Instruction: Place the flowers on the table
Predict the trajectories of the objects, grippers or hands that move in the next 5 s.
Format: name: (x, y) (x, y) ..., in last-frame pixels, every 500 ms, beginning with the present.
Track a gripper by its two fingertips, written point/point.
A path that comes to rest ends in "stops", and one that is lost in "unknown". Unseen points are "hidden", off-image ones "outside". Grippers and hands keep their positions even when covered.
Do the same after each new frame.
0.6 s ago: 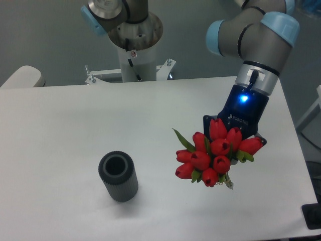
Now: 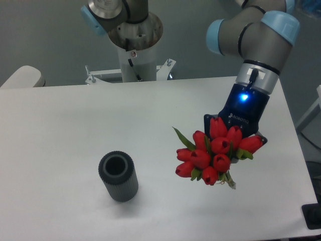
red tulip bouquet: (217, 154) (218, 153) (219, 153) (209, 145) (197, 138) (192, 139) (188, 142) (189, 148) stops
gripper: (224, 172)/(210, 165) (242, 167)/(227, 161) (236, 158)/(225, 152) (223, 146)/(213, 141) (209, 138)/(201, 132) (201, 138)/(194, 131) (201, 140)/(191, 131) (209, 142)/(191, 126) (228, 146)/(203, 132) (242, 157)/(211, 144) (273, 144)/(243, 126)

